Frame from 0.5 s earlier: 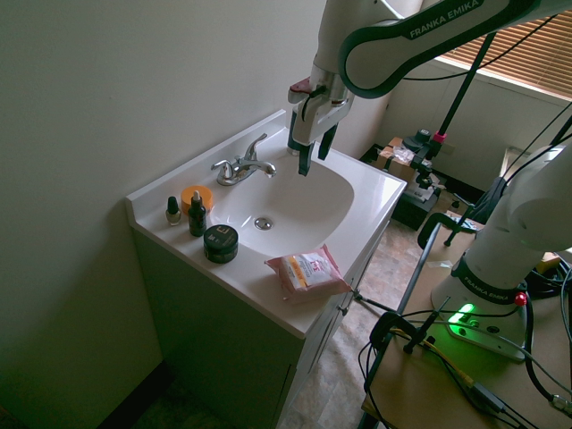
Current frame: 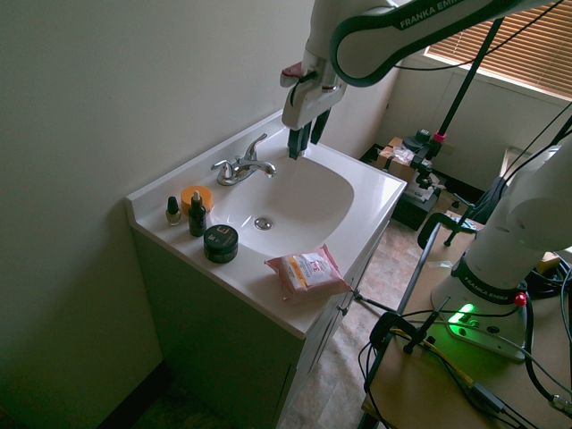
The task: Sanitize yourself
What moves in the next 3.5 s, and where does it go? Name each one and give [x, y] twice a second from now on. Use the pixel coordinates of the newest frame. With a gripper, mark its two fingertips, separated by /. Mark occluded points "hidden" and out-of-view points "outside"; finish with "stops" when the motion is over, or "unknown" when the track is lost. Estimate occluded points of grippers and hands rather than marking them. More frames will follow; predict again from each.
robot gripper: [293, 158]/[314, 143] [296, 133]/[313, 123] [299, 108]/[312, 102] [302, 88]/[312, 86] [304, 89]/[310, 88] [306, 87]/[308, 87] [305, 81]/[308, 81] [305, 78]/[307, 78]

